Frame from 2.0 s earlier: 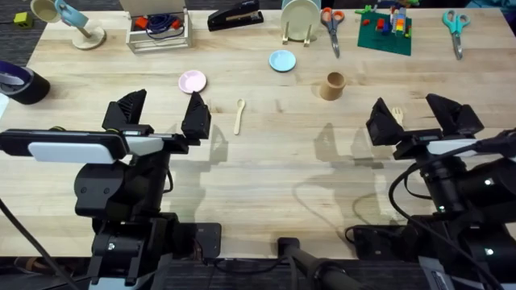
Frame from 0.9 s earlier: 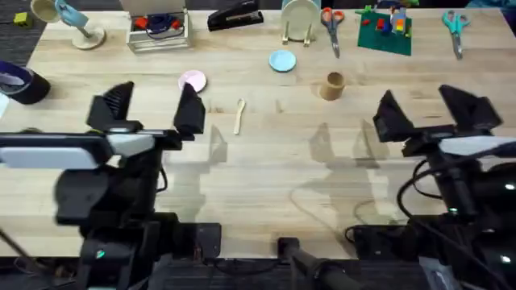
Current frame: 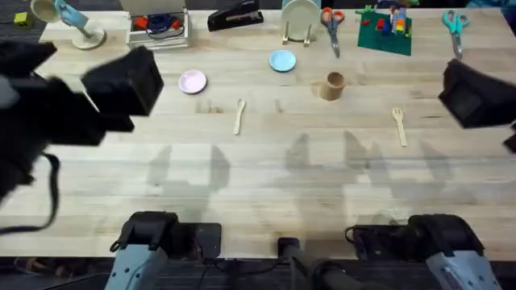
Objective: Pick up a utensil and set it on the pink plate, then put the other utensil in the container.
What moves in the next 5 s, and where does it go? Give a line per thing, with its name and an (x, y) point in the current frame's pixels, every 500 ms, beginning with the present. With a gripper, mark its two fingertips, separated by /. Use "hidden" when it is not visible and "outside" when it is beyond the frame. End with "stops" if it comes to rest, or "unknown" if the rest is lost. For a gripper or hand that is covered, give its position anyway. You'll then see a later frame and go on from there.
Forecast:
wooden spoon: (239, 117) (239, 117) (239, 117) (239, 117) (239, 117) (239, 117) (239, 117) (239, 117) (239, 116) (230, 112) (203, 86)
robot's left gripper: (43, 44)/(127, 46) (68, 32)/(143, 35) (91, 51)/(157, 51) (106, 72)/(167, 71) (189, 98)/(233, 102) (208, 100)/(246, 105) (220, 111)/(253, 118) (220, 114)/(253, 120) (233, 116)/(241, 117) (233, 121)/(233, 121) (207, 87)/(207, 87)
robot's right gripper: (450, 59)/outside (444, 50)/(513, 44) (428, 62)/(490, 57) (428, 60)/(490, 56) (430, 52)/(492, 49) stops

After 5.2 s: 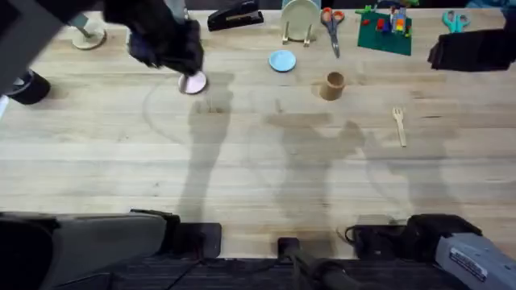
wooden spoon: (189, 70) (173, 59) (187, 70) (193, 77) (193, 77) (193, 78) stops
robot's left gripper: (185, 71)/(185, 71) (166, 57)/(166, 57) (182, 69)/(182, 69) (188, 78)/(188, 78) (188, 76)/(188, 76) (189, 78)/(189, 78) (187, 78)/(190, 78) (186, 79)/(192, 78) (178, 79)/(195, 79) (149, 49)/(191, 50) (144, 52)/(188, 53)

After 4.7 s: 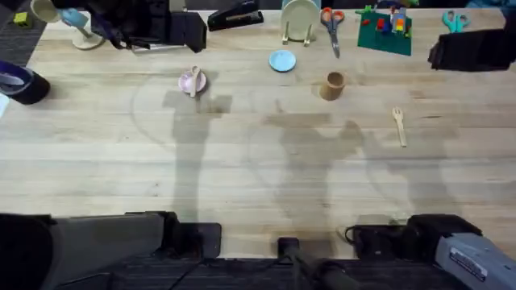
robot's left gripper: (144, 44)/(188, 45) (153, 62)/(195, 64) (139, 57)/(189, 71) (175, 69)/(220, 95) (216, 91)/(245, 118) (222, 79)/(249, 113) stops
robot's right gripper: (430, 51)/(492, 49) (430, 51)/(492, 49) (429, 53)/(491, 51) (429, 56)/(490, 54) (429, 56)/(490, 54) (427, 86)/(490, 82) (420, 108)/(474, 115) (394, 116)/(437, 123) (379, 122)/(417, 125) (373, 123)/(409, 124) (373, 121)/(407, 122)

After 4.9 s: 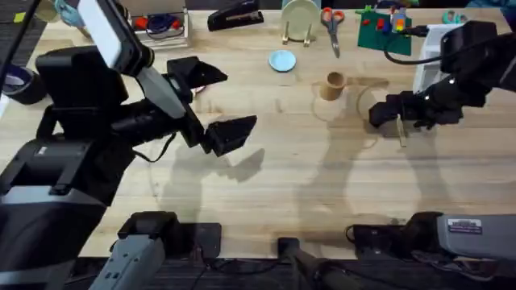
wooden fork: (400, 126) (400, 126) (400, 126) (400, 126) (397, 126) (388, 103) (378, 66) (368, 35) (364, 35) (360, 39) (348, 51)
robot's right gripper: (373, 121)/(409, 122) (372, 121)/(403, 121) (370, 121)/(404, 122) (373, 122)/(400, 122) (388, 121)/(388, 121) (391, 114)/(391, 114) (389, 56)/(389, 56) (359, 25)/(359, 25) (366, 17)/(366, 17) (355, 35)/(355, 35) (342, 46)/(342, 46)

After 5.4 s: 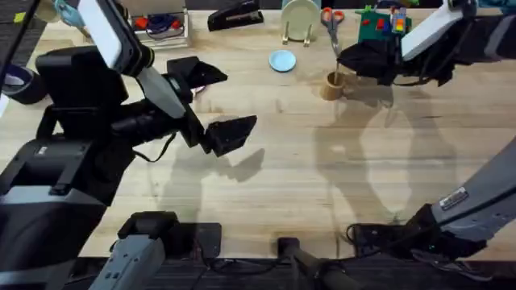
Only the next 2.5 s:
wooden fork: (338, 61) (336, 64) (335, 67) (329, 73) stops
robot's right gripper: (334, 55)/(334, 55) (331, 62)/(331, 62) (330, 65)/(330, 62) (330, 67)/(330, 61) (331, 68)/(331, 58) (347, 34)/(348, 20)

